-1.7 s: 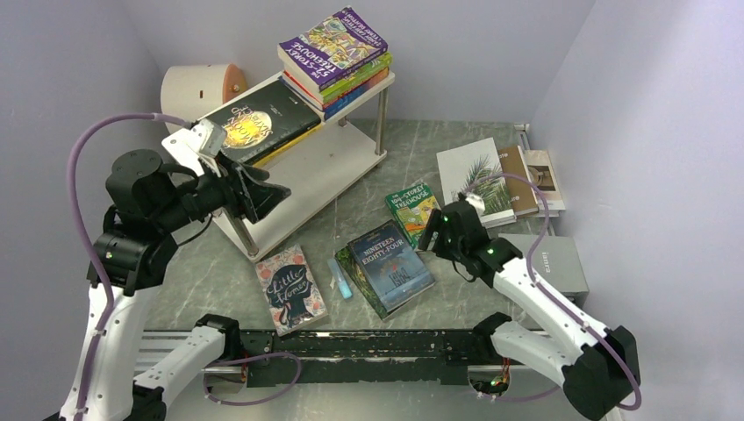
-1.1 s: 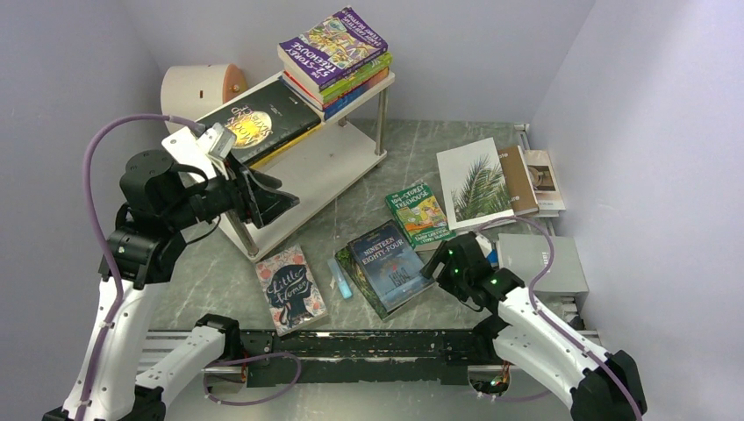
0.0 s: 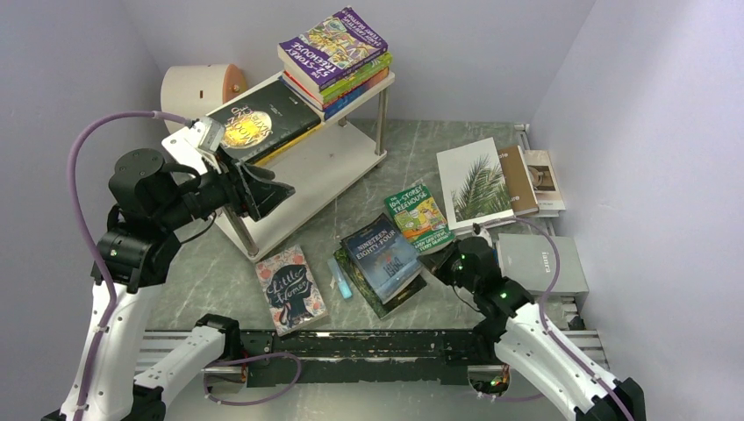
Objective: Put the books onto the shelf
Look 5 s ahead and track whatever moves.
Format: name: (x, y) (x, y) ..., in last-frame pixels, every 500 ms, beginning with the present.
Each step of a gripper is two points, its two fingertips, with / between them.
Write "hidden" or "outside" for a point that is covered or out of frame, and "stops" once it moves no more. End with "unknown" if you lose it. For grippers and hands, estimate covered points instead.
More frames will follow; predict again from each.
blue Nineteen Eighty-Four book: (381, 258) (398, 235) (409, 233) (414, 234) (415, 230) (417, 224) (413, 184) (405, 152) (387, 145) (377, 153) (364, 155)
robot's left gripper: (274, 174)/(292, 187) (275, 172)/(293, 185) (275, 169)/(293, 182) (274, 168)/(293, 181) (272, 166)/(292, 179) (271, 170)/(290, 181) (269, 171)/(287, 178) (296, 136)/(307, 138) (305, 135)/(308, 147) (309, 139)/(313, 146) (311, 157)/(311, 163)
robot's right gripper: (421, 259)/(423, 260) (432, 228)/(434, 229) (447, 241)/(465, 253) (426, 249)/(445, 268) (423, 249)/(432, 261) (428, 240)/(430, 242) (433, 200)/(434, 201) (435, 179)/(435, 178) (417, 176)/(417, 176) (412, 184)/(411, 184) (399, 173)/(399, 172)

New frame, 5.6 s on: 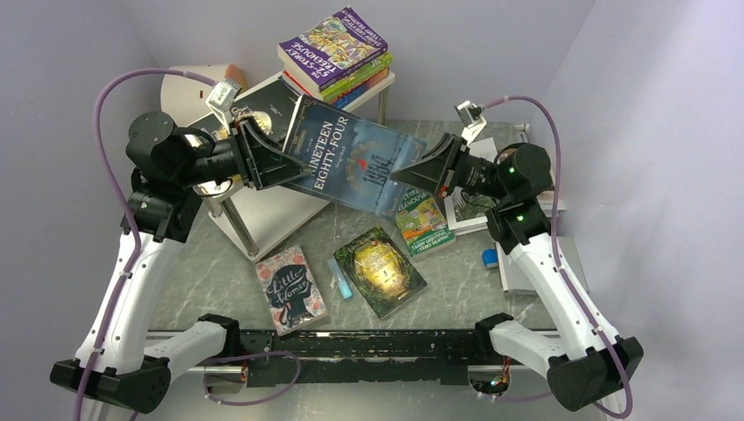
blue Nineteen Eighty-Four book: (352, 156) (336, 123) (242, 58) (227, 89) (242, 97) (246, 105) (246, 108) (249, 114) stops
robot's left gripper: (309, 162)/(310, 168) (305, 149)/(306, 150) (226, 85)/(229, 85) (220, 113)/(224, 110) (232, 116)/(235, 113) (222, 124)/(237, 108) (176, 119)/(218, 105) (170, 108)/(215, 94) (165, 91)/(202, 78) (204, 75)/(232, 74) (224, 87)/(240, 87)
robot's right gripper: (391, 173)/(391, 171) (395, 164)/(393, 158) (403, 150)/(406, 147) (403, 147)/(407, 147) (413, 145)/(420, 147) (413, 145)/(421, 149) (417, 142)/(427, 146) (374, 131)/(390, 132) (325, 123)/(347, 121) (302, 148)/(320, 144) (282, 167)/(293, 163)

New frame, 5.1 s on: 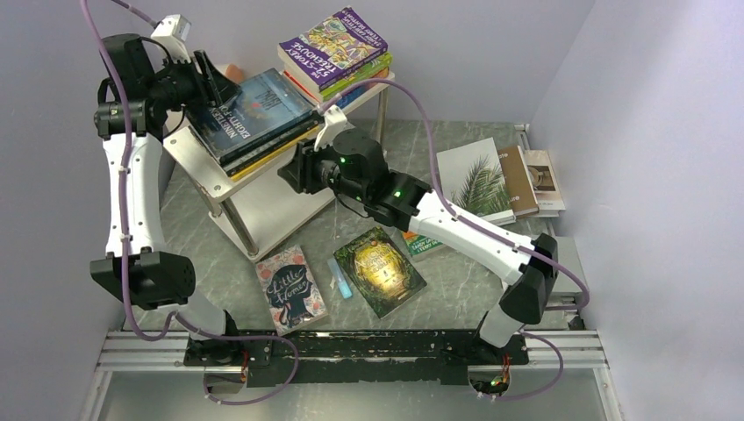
robot's left gripper: (226, 88)/(240, 89) (229, 91)/(239, 92) (232, 92)/(242, 94) (220, 88)/(245, 93) (227, 92)/(240, 95) (229, 92)/(238, 94) (221, 90)/(240, 94) (193, 93)/(226, 97) (220, 190)/(248, 190) (231, 265)/(255, 251) (245, 269)/(268, 262)
robot's right gripper: (279, 171)/(289, 167) (271, 158)/(280, 155) (269, 156)/(277, 153) (269, 155)/(277, 153) (269, 155)/(277, 152) (269, 154)/(276, 152) (268, 154)/(276, 151) (341, 162)/(363, 159) (405, 230)/(431, 235) (392, 254)/(416, 255) (396, 265)/(422, 265)

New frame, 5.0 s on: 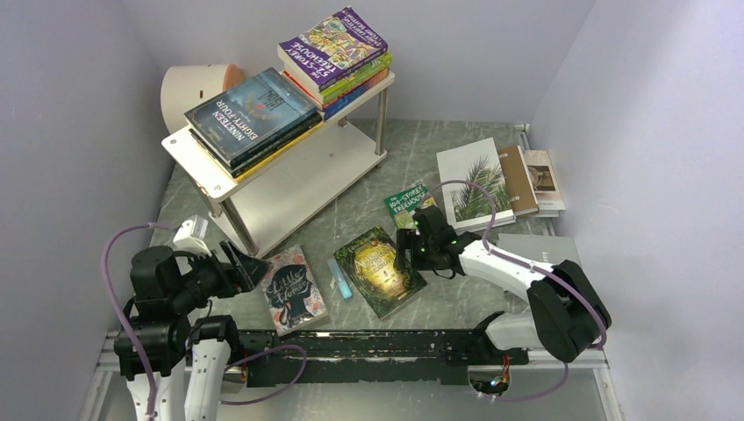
green and gold Alice in Wonderland book: (380, 272) (366, 274) (357, 269) (349, 262) (346, 250) (356, 235) (368, 220) (373, 205) (377, 198) (377, 193) (375, 185)
light blue highlighter: (339, 279) (330, 281) (323, 278) (317, 276) stops
robot's left gripper: (247, 267)/(270, 262) (247, 243)/(270, 252) (217, 200)/(247, 208) (216, 165)/(241, 170) (233, 158)/(255, 166) (251, 158)/(270, 165) (274, 156)/(289, 156) (308, 175)/(324, 171) (336, 201)/(361, 200) (355, 191)/(369, 192) (363, 180)/(365, 181)
robot's right gripper: (394, 266)/(420, 266) (386, 289)/(394, 289) (374, 281)/(380, 282) (366, 271)/(372, 274) (367, 260)/(367, 261) (386, 227)/(386, 227) (402, 230)/(402, 230) (410, 215)/(410, 216) (418, 211)/(418, 211) (419, 209)/(419, 209) (424, 201)/(415, 201)

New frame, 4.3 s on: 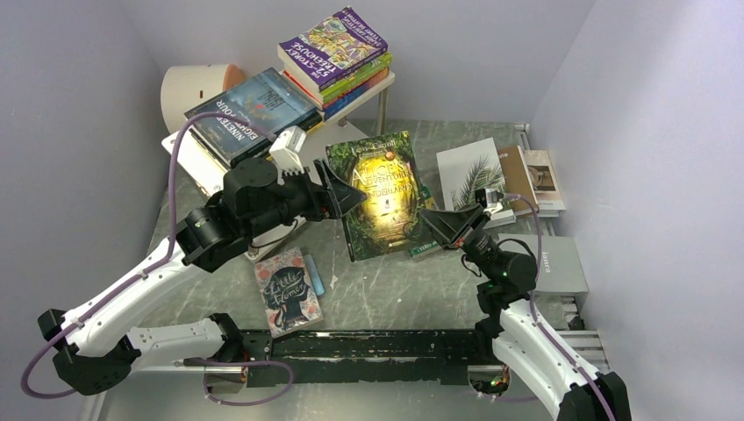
green and gold Alice in Wonderland book: (377, 195) (377, 188) (372, 157) (367, 111) (373, 105) (393, 119) (383, 148) (367, 139) (348, 108) (336, 95) (330, 95)
robot's left gripper: (342, 195)/(365, 195) (366, 186)/(367, 186) (348, 147)/(351, 147) (356, 115)/(357, 114) (349, 114)/(359, 112) (314, 91)/(335, 97) (338, 117)/(353, 133) (345, 142)/(346, 143) (311, 104)/(312, 104) (300, 95)/(301, 93) (293, 99)/(294, 97)
robot's right gripper: (420, 209)/(420, 209) (418, 205)/(416, 205) (423, 183)/(415, 184) (398, 167)/(384, 164) (391, 149)/(390, 149) (418, 157)/(417, 157) (414, 182)/(412, 181) (410, 179)/(409, 177) (418, 155)/(409, 150) (377, 126)/(367, 128) (358, 110)/(357, 111)

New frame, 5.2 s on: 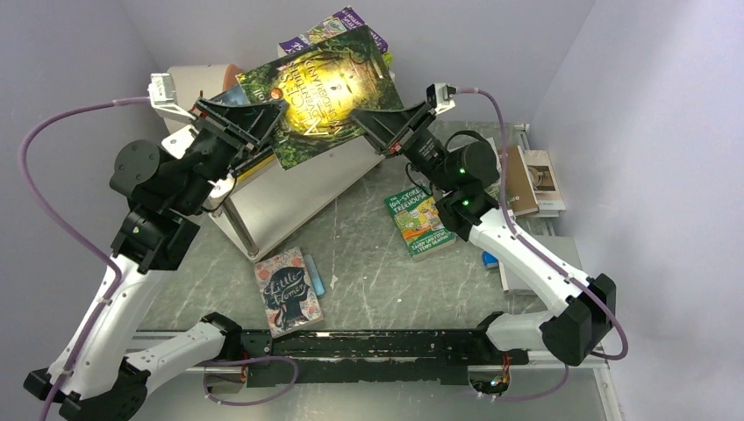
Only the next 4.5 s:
green and gold Alice in Wonderland book: (321, 95) (294, 92) (240, 107) (235, 108) (241, 108) (249, 113) (254, 116) (257, 117) stops
robot's left gripper: (281, 103)/(282, 100) (169, 105)/(188, 89) (121, 129)/(150, 107) (136, 138)/(168, 117) (166, 129)/(208, 108) (173, 111)/(218, 92) (163, 133)/(209, 115) (178, 155)/(221, 137) (189, 154)/(224, 137) (207, 153)/(244, 136)
robot's right gripper: (352, 110)/(351, 111) (323, 105)/(323, 106) (268, 113)/(269, 115) (255, 111)/(256, 113) (260, 109)/(264, 115) (267, 101)/(282, 117) (294, 101)/(315, 114) (298, 125)/(321, 132) (290, 141)/(302, 143) (284, 139)/(290, 140)

